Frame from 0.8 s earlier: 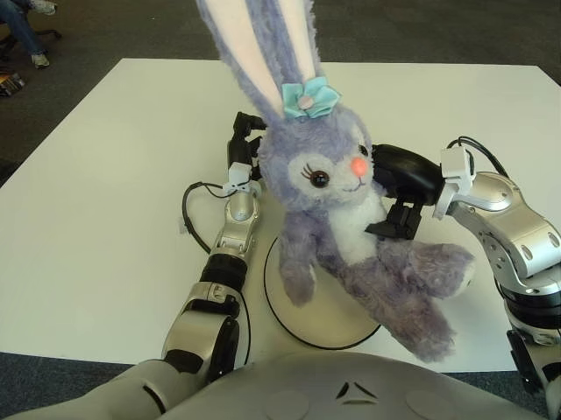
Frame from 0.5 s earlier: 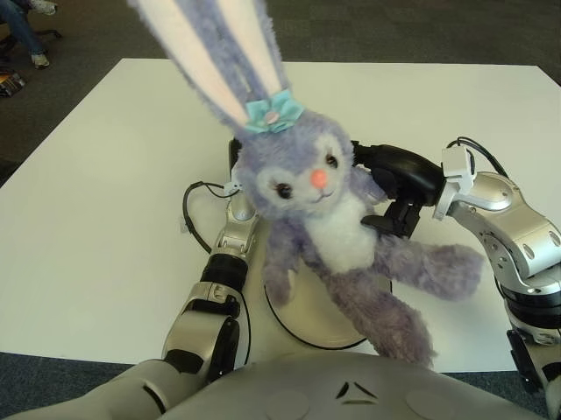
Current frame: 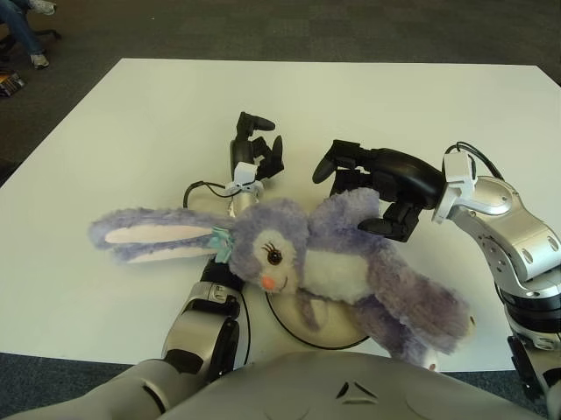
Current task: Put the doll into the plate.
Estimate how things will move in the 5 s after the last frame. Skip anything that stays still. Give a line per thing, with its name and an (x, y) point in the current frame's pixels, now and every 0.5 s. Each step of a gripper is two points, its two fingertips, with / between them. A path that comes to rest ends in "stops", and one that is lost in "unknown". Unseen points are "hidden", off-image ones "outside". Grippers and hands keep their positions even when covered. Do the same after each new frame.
left gripper: (280, 136)/(274, 126) (280, 136)/(274, 127) (280, 136)/(273, 128) (278, 137)/(273, 128) (277, 137)/(273, 129) (276, 138)/(273, 129) (273, 137)/(271, 128) (270, 136)/(268, 128) (267, 135)/(265, 128) stops
right gripper: (358, 226)/(315, 182) (363, 229)/(314, 181) (365, 230)/(316, 181) (378, 188)/(344, 146) (391, 147)/(372, 111) (400, 121)/(393, 107) (398, 126)/(396, 118) (392, 136)/(396, 129) (393, 143)/(398, 137) (404, 145)/(406, 140) (405, 144)/(405, 140)

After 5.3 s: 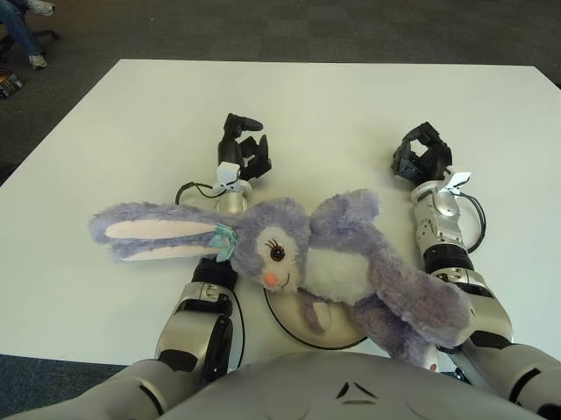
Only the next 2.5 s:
right gripper: (403, 144)/(403, 140) (407, 145)/(406, 140) (408, 148)/(407, 143) (406, 153)/(404, 148) stops

